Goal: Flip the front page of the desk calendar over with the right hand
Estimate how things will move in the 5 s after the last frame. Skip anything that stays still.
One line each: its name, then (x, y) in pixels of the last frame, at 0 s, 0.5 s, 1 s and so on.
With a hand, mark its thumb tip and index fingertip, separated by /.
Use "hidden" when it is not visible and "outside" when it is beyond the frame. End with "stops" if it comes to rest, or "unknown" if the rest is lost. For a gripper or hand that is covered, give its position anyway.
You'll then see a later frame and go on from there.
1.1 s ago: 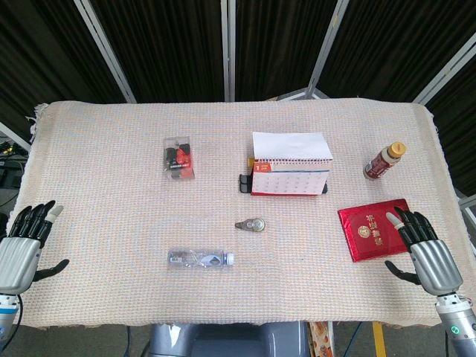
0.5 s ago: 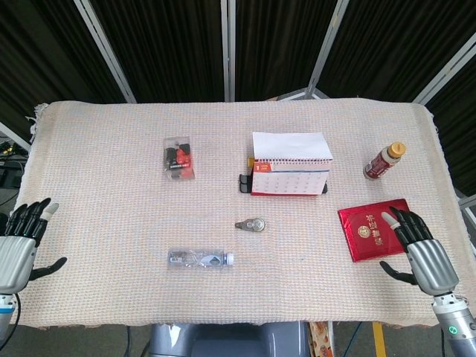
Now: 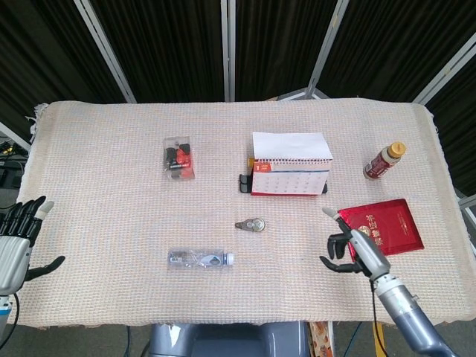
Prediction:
white spiral desk calendar: (291, 165) (291, 165) (291, 165) (291, 165) (291, 165) (290, 165) (285, 164) (283, 165) (284, 161) (286, 154) (282, 175)
left hand: (64, 257)/(53, 202) (62, 257)/(50, 202) (66, 257)/(54, 202) (68, 259)/(57, 204) (69, 260)/(59, 205) (68, 260)/(58, 205) (67, 260)/(55, 204) (67, 260)/(54, 204) (68, 261)/(57, 205) (71, 261)/(63, 205) (71, 262)/(63, 205)
right hand: (321, 257)/(324, 209) (294, 250)/(287, 202) (301, 236)/(300, 194) (310, 230)/(311, 190) (311, 231)/(312, 191) (306, 228)/(307, 189) (289, 225)/(287, 184) (283, 213)/(279, 174) (292, 181)/(284, 151) (296, 180)/(300, 137) (300, 196)/(298, 154)

